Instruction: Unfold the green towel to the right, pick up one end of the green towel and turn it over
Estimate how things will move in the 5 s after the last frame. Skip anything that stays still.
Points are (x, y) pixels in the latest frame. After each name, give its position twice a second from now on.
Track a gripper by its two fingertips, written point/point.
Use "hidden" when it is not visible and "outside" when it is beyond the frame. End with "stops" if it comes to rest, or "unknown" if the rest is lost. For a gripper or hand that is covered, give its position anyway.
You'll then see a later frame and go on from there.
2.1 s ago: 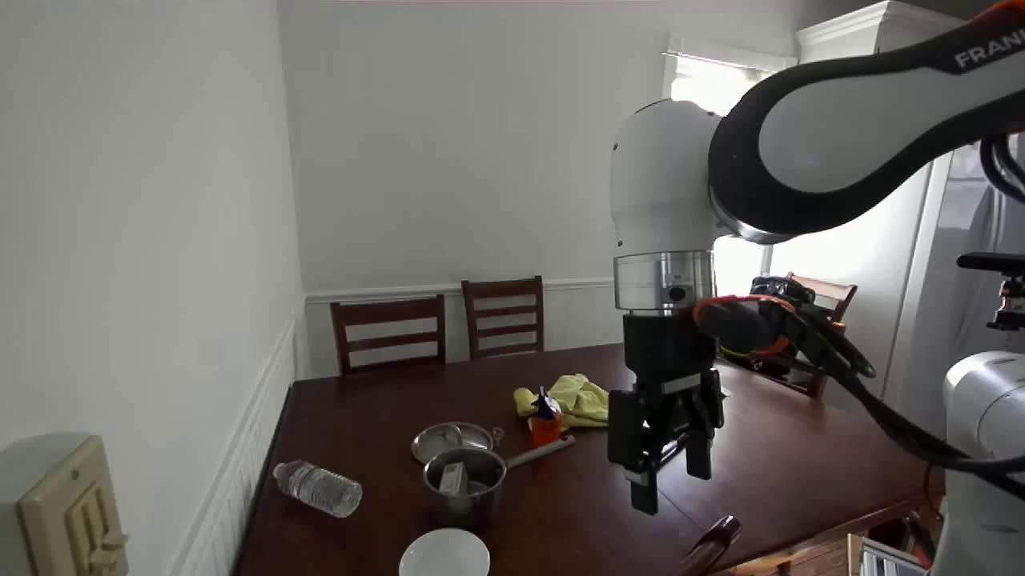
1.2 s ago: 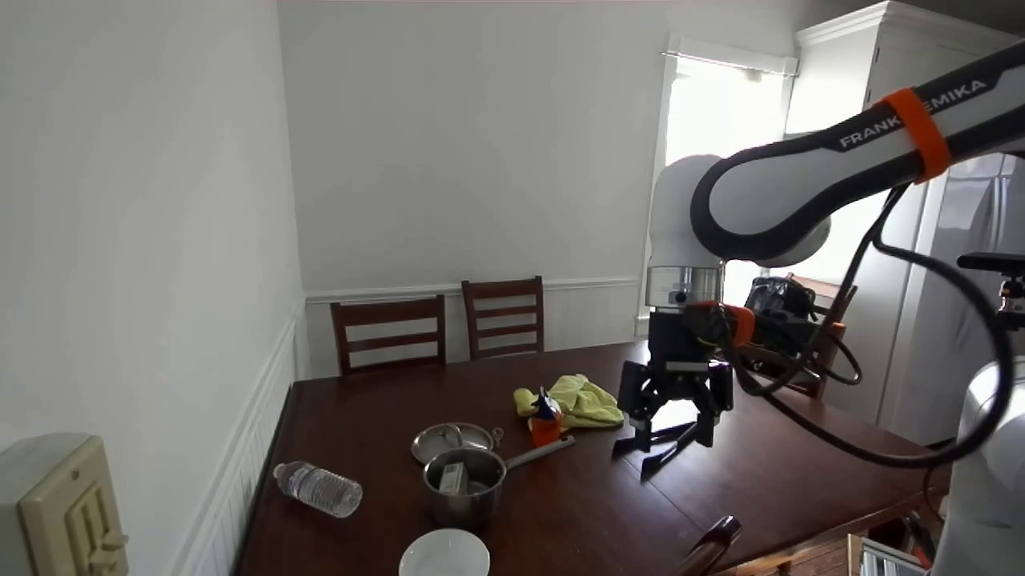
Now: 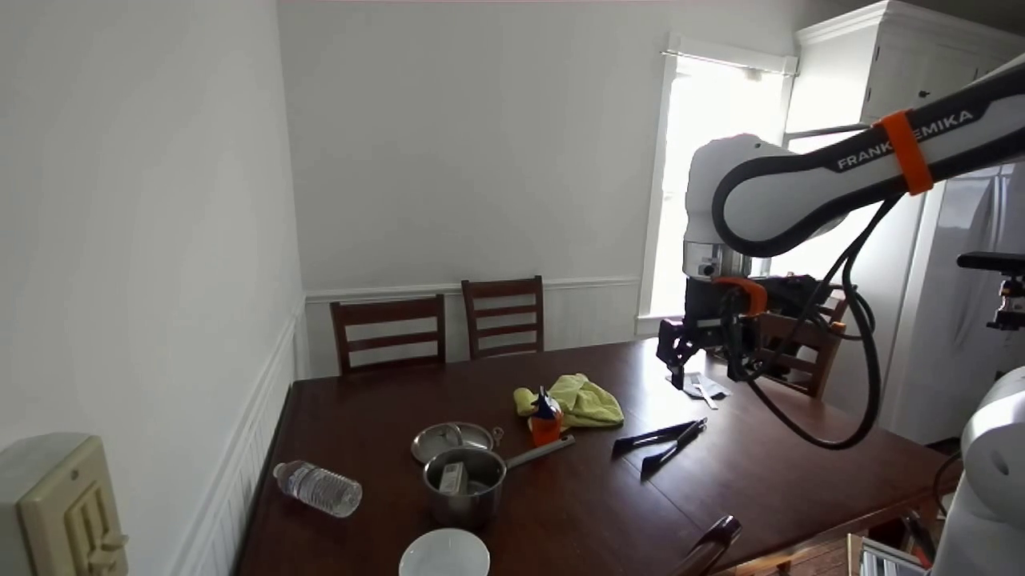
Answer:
gripper: (729, 377)/(677, 385) (668, 364)/(621, 360) (622, 347)/(581, 342) (616, 343)/(578, 338) (618, 347)/(581, 341) (604, 365)/(570, 364) (592, 373)/(558, 373) (570, 398)/(537, 390) (559, 403)/(531, 394) (571, 397)/(540, 388) (571, 403)/(540, 395)

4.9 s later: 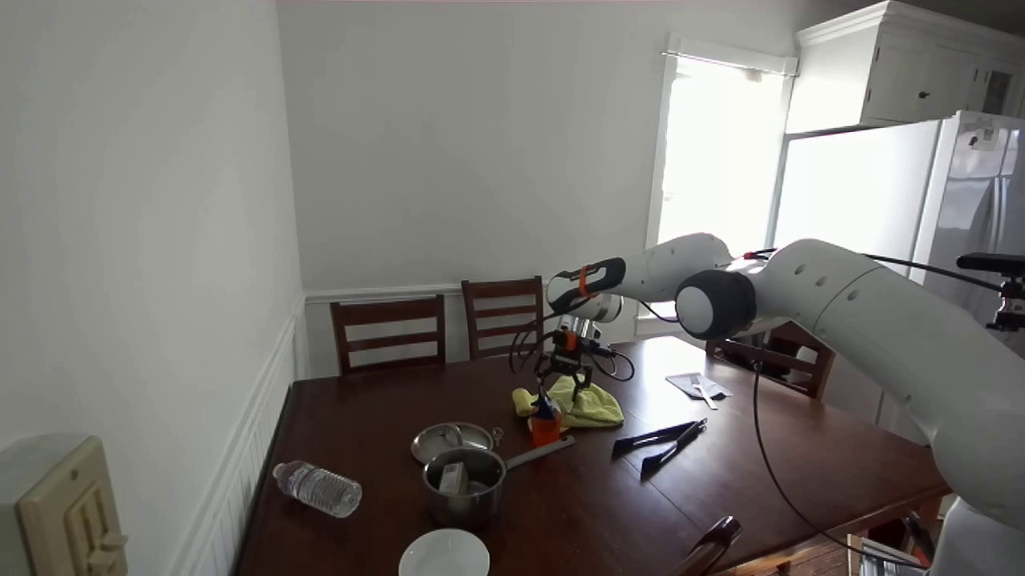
green towel: (572, 402) (572, 403) (574, 400) (581, 394) (598, 386) (617, 391) (634, 396) stops
gripper: (572, 400)/(541, 392) (561, 409)/(543, 404) (553, 400)/(552, 400) (584, 367)/(583, 366) (644, 332)/(643, 332) (671, 331)/(670, 331) (699, 336)/(691, 333) (677, 331)/(657, 320) (623, 350)/(601, 334) (591, 369)/(570, 354) (569, 380)/(551, 362)

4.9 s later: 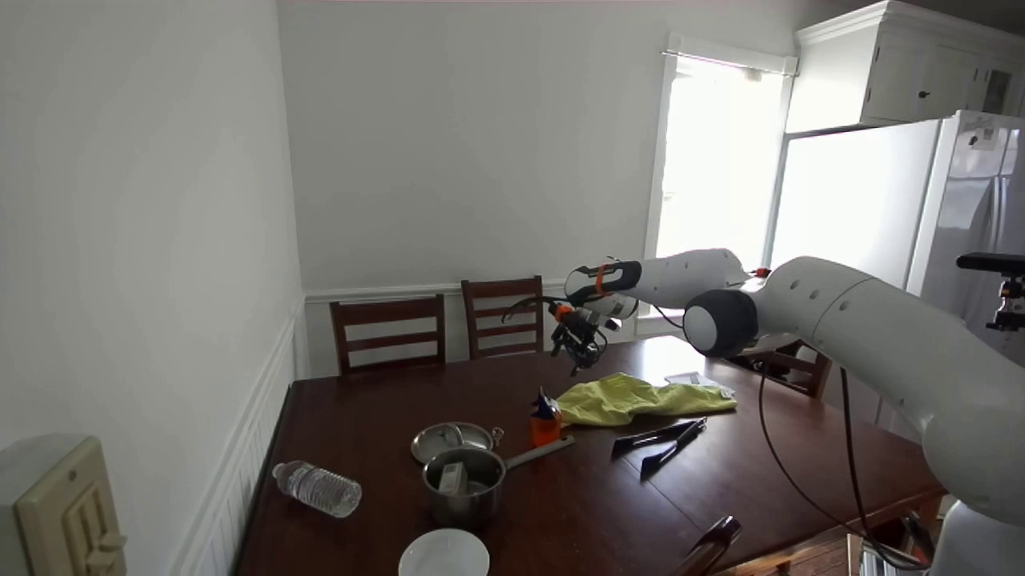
green towel: (639, 400) (639, 400) (639, 400) (639, 400) (639, 400) (636, 397) (623, 382) (639, 355) (631, 342) (602, 341) (603, 344)
gripper: (572, 376)/(554, 358) (569, 393)/(555, 374) (576, 395)/(568, 382) (568, 392)/(566, 388) (573, 400)/(569, 393) (572, 395)/(572, 395) (596, 338)/(596, 337) (622, 291)/(622, 290) (640, 269)/(640, 268) (597, 266)/(597, 265) (609, 268)/(609, 267)

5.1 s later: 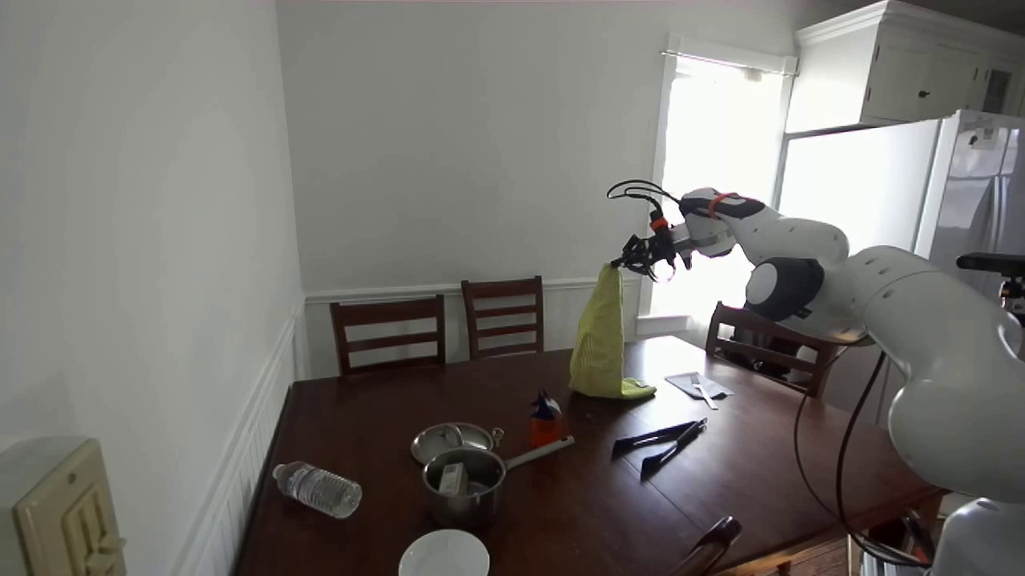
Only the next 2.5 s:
green towel: (604, 344) (617, 359) (653, 377) (680, 394) (685, 403) (685, 403)
gripper: (612, 268)/(612, 267) (643, 300)/(642, 300) (710, 339)/(710, 338) (755, 362)/(751, 361) (708, 341)/(688, 333) (643, 332)/(618, 318)

